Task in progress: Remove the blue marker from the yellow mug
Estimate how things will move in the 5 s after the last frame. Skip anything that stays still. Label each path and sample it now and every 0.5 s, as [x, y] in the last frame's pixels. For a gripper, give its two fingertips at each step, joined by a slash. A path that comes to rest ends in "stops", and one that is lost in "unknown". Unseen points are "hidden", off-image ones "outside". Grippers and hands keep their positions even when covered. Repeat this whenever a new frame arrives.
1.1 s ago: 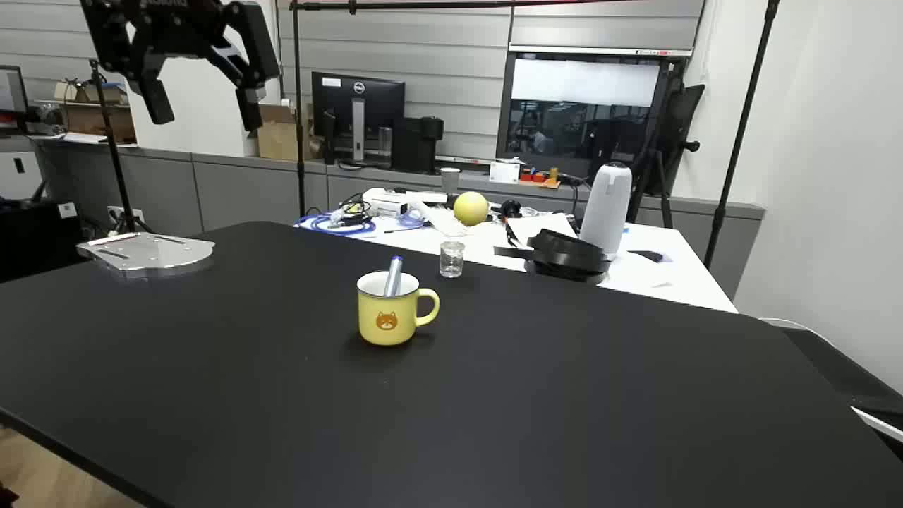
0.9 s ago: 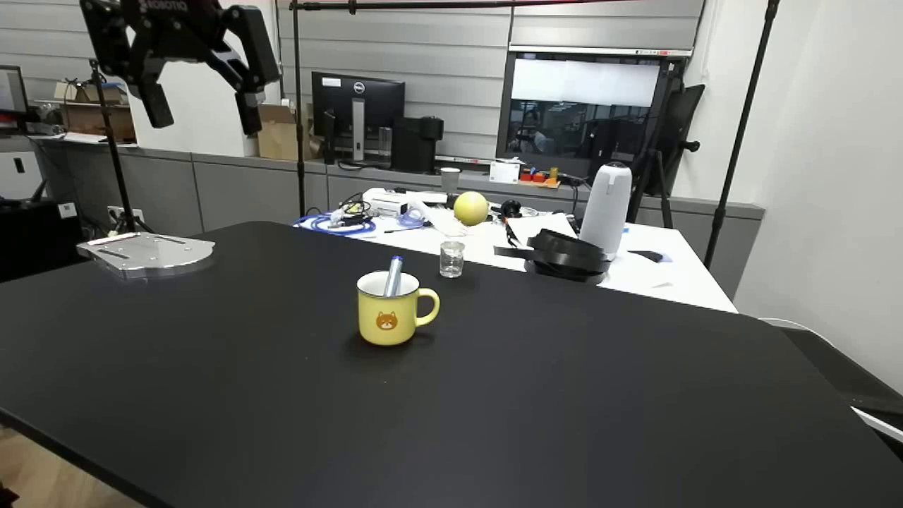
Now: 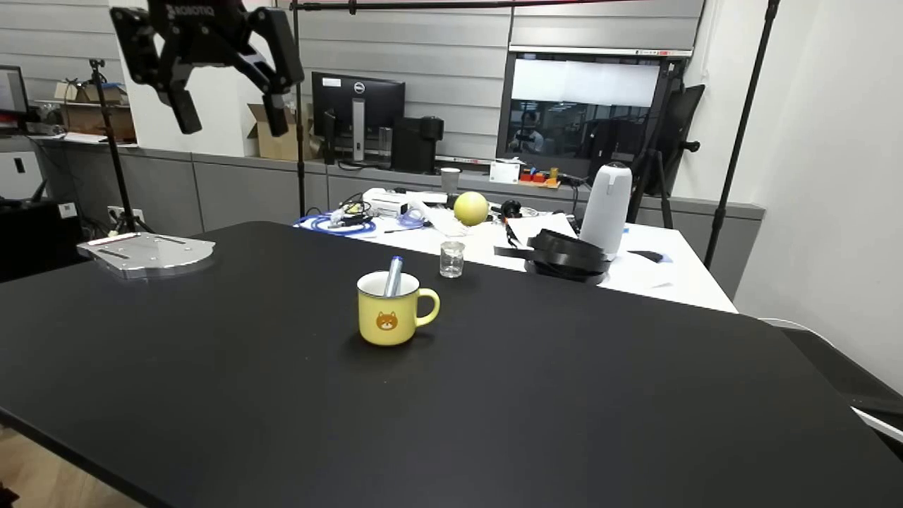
blue marker: [389, 298] [389, 298] [389, 298] [389, 298] [389, 298] [389, 298] [388, 297] [390, 283] [397, 251] [413, 228] [447, 241]
black two-finger gripper: [192, 131]/[279, 134] [333, 196]/[416, 192] [356, 219]/[436, 213] [366, 231]/[433, 232] [376, 244]/[431, 250] [385, 257]/[426, 267] [390, 269]/[411, 274] [390, 262]/[403, 268] [395, 234]/[410, 240] [411, 210]/[428, 214] [447, 221]/[464, 224]

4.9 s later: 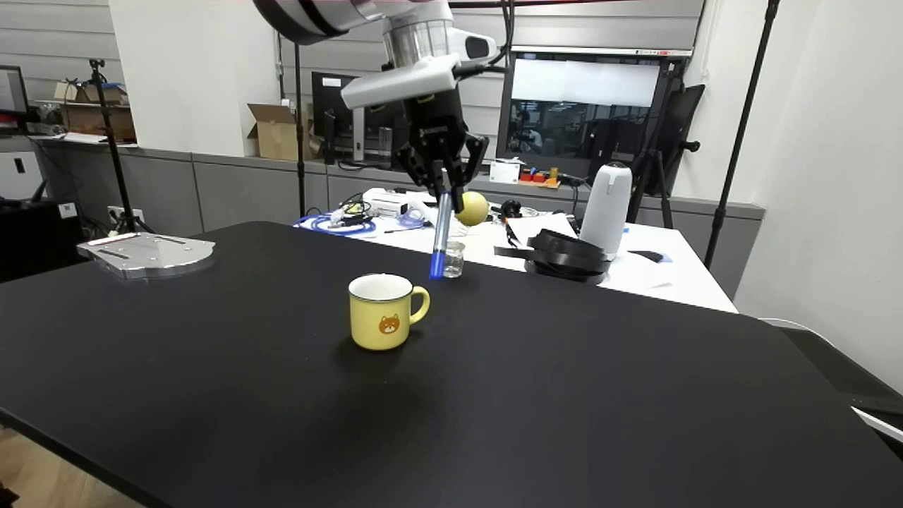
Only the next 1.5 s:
blue marker: [442, 227] [459, 278] [443, 306] [446, 346]
black two-finger gripper: [440, 209]/[457, 212] [462, 254]/[479, 257] [451, 276]/[468, 281] [444, 282]/[474, 292]

